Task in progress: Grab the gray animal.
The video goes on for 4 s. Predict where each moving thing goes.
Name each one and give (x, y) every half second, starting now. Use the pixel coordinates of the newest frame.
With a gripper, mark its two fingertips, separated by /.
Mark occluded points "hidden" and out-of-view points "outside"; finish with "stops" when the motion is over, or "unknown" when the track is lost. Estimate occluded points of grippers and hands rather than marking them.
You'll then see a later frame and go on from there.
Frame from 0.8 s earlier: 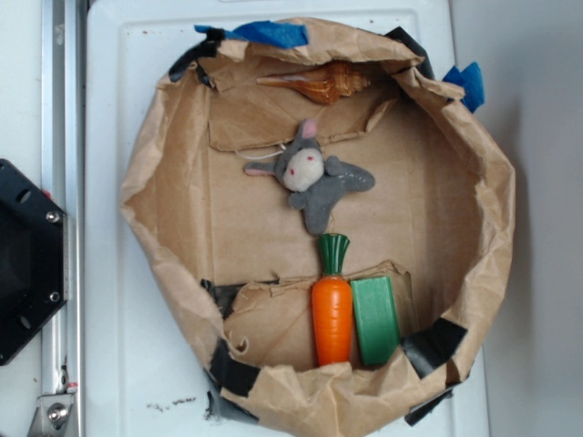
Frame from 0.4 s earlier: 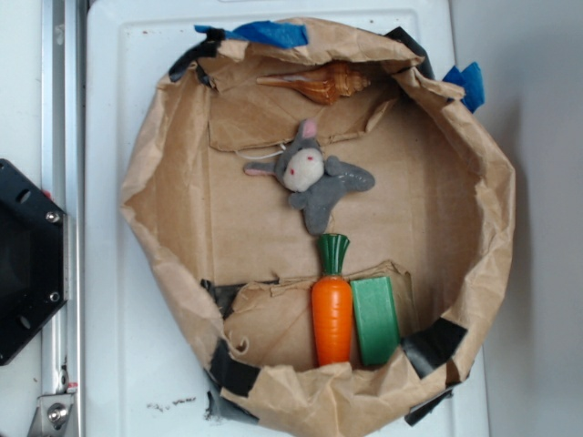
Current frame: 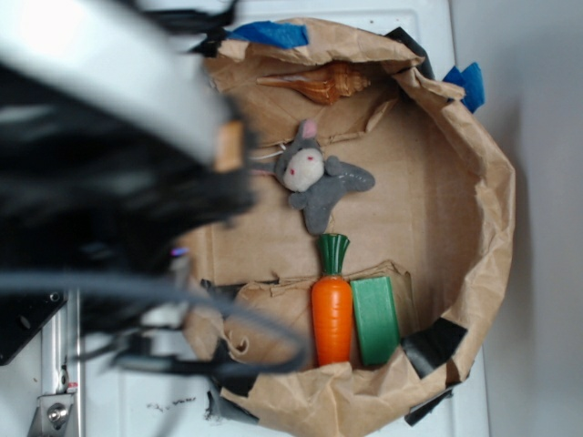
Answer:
gray plush donkey: (316, 178) hidden (316, 178) hidden hidden (316, 178) (307, 174) (290, 172) (255, 188)
black robot gripper: (118, 200)/(137, 91) (266, 204)/(304, 118) (296, 207)/(337, 126) (291, 214)/(327, 145) (301, 209)/(328, 159) (316, 199)/(334, 169) (313, 192)/(328, 168) (302, 188)/(316, 165) (275, 193)/(290, 166)

